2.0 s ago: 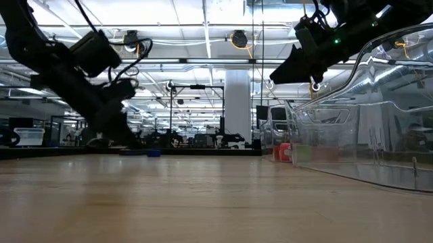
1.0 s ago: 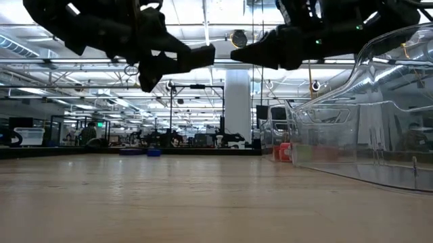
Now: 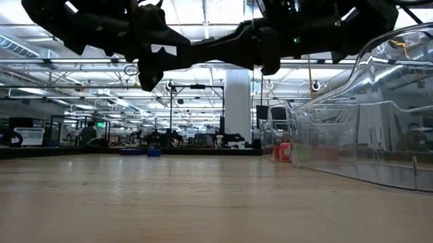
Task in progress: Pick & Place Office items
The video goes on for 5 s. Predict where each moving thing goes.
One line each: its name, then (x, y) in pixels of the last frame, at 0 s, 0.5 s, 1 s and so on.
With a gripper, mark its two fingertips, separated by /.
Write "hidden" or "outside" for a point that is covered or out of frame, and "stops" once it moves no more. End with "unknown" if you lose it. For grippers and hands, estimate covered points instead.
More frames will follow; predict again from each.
black box: (196, 54) (196, 55) (196, 56) (204, 52) (230, 43) (277, 55) (316, 84) (333, 115) (350, 146) (361, 164) (361, 164)
robot's left gripper: (191, 62)/(190, 45) (191, 63)/(189, 44) (196, 57)/(194, 35) (189, 45)/(186, 25) (161, 59)/(162, 49) (149, 85)/(152, 81) (148, 87)/(154, 83) (157, 72)/(161, 68) (159, 66)/(163, 63) (159, 64)/(164, 59) (137, 97)/(144, 95)
robot's right gripper: (204, 51)/(206, 48) (205, 50)/(205, 48) (206, 54)/(206, 53) (211, 50)/(211, 50) (234, 42)/(233, 43) (290, 28)/(287, 32) (328, 71)/(325, 73) (339, 102)/(337, 104) (329, 88)/(326, 94) (304, 41)/(298, 51) (294, 9)/(288, 20)

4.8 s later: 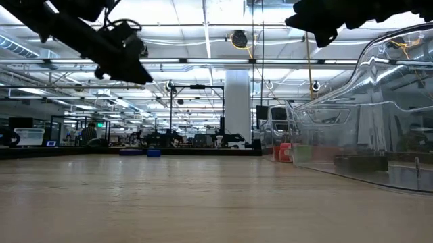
purple box with yellow label: (133, 152) (133, 152) (133, 152) (133, 152) (135, 152) (139, 153) (152, 142) (175, 117) (196, 57) (205, 43) (207, 42)
robot's left gripper: (149, 81)/(155, 79) (129, 119)/(144, 119) (127, 142)/(143, 142) (124, 143)/(139, 144) (128, 151)/(142, 151) (133, 157)/(144, 158) (140, 152)/(149, 154) (173, 121)/(179, 118) (204, 65)/(200, 48) (209, 54)/(205, 35) (212, 55)/(208, 35)
robot's right gripper: (294, 9)/(288, 21) (293, 7)/(287, 19) (292, 3)/(286, 15) (292, 5)/(287, 17) (292, 4)/(286, 16) (292, 5)/(287, 16) (292, 5)/(287, 16) (292, 6)/(287, 17) (279, 49)/(274, 51) (238, 47)/(240, 44) (215, 54)/(217, 48)

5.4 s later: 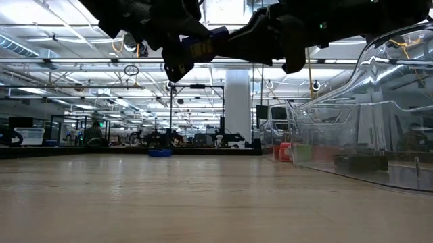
purple box with yellow label: (206, 45) (206, 51) (204, 41) (213, 27) (260, 11) (317, 47) (336, 105) (329, 127) (320, 155) (319, 161) (319, 161)
robot's left gripper: (211, 55)/(208, 37) (212, 58)/(209, 43) (213, 54)/(207, 30) (212, 43)/(206, 19) (196, 35)/(189, 21) (189, 59)/(184, 47) (190, 62)/(187, 50) (189, 60)/(187, 49) (189, 62)/(186, 50) (186, 71)/(183, 60) (186, 75)/(185, 66)
robot's right gripper: (215, 50)/(216, 46) (216, 51)/(217, 49) (216, 41)/(217, 40) (217, 37)/(217, 37) outside/(274, 3) (328, 41)/(325, 45) (345, 95)/(344, 96) (340, 120)/(339, 122) (324, 104)/(323, 110) (307, 61)/(303, 70) (303, 106)/(301, 109)

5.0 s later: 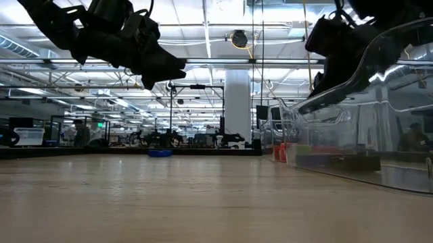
blue box: (160, 153) (160, 153) (160, 153) (160, 153) (160, 153) (160, 153) (162, 153) (164, 153) (192, 98) (205, 52) (210, 72)
robot's left gripper: (186, 75)/(185, 66) (186, 75)/(185, 66) (183, 85)/(184, 78) (151, 120)/(165, 115) (147, 136)/(163, 134) (153, 156)/(170, 156) (152, 162)/(165, 164) (158, 161)/(166, 161) (189, 115)/(194, 108) (211, 44)/(206, 25) (211, 45)/(206, 26)
robot's right gripper: (303, 106)/(301, 109) (289, 109)/(289, 110) (287, 91)/(287, 92) (271, 12)/(268, 22) outside/(267, 12) (272, 5)/(268, 17) (273, 4)/(268, 16) (273, 4)/(268, 16) (275, 14)/(270, 24) (261, 42)/(260, 42) (233, 32)/(236, 29)

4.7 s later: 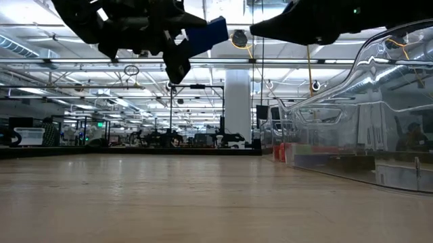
blue box: (206, 36) (212, 96) (218, 155) (219, 167) (222, 168) (228, 168) (228, 165) (209, 126) (196, 83) (196, 53) (205, 24)
robot's left gripper: (211, 45)/(204, 23) (211, 43)/(204, 19) (206, 45)/(204, 39) (190, 80)/(187, 72) (213, 137)/(210, 123) (216, 171)/(216, 170) (216, 170)/(216, 171) (194, 136)/(193, 139) (178, 86)/(177, 85) (191, 64)/(189, 56) (204, 38)/(201, 27)
robot's right gripper: (252, 30)/(253, 30) (225, 29)/(229, 26) (222, 32)/(222, 32) (228, 21)/(233, 20) (236, 5)/(240, 9) (236, 12)/(240, 15) (236, 12)/(240, 14) (236, 13)/(240, 15) (238, 30)/(241, 32) (220, 39)/(223, 48) (217, 17)/(219, 38)

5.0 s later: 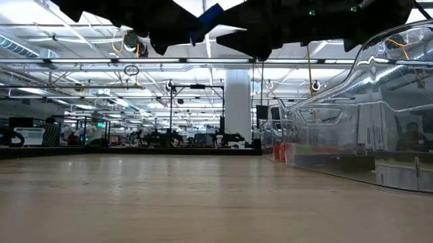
black box: (350, 164) (350, 164) (350, 164) (350, 164) (350, 164) (350, 164) (350, 164) (353, 164) (356, 164) stops
blue box: (205, 24) (208, 28) (207, 28) (207, 29) (240, 39) (290, 54) (340, 69) (369, 98) (392, 132) (415, 165) (415, 165)
robot's left gripper: (204, 38)/(201, 27) (205, 38)/(204, 28) (204, 40)/(203, 30) (203, 41)/(201, 31) (203, 47)/(201, 27) (184, 35)/(176, 11) (179, 45)/(169, 24) (180, 46)/(173, 27) (182, 41)/(177, 20) (156, 22)/(143, 6) (125, 38)/(110, 20)
robot's right gripper: (217, 17)/(219, 38) (216, 3)/(216, 27) (200, 17)/(202, 33) (201, 20)/(202, 31) (202, 20)/(203, 29) (241, 9)/(239, 20) (336, 46)/(326, 61) (359, 97)/(349, 111) (366, 49)/(349, 75) outside outside

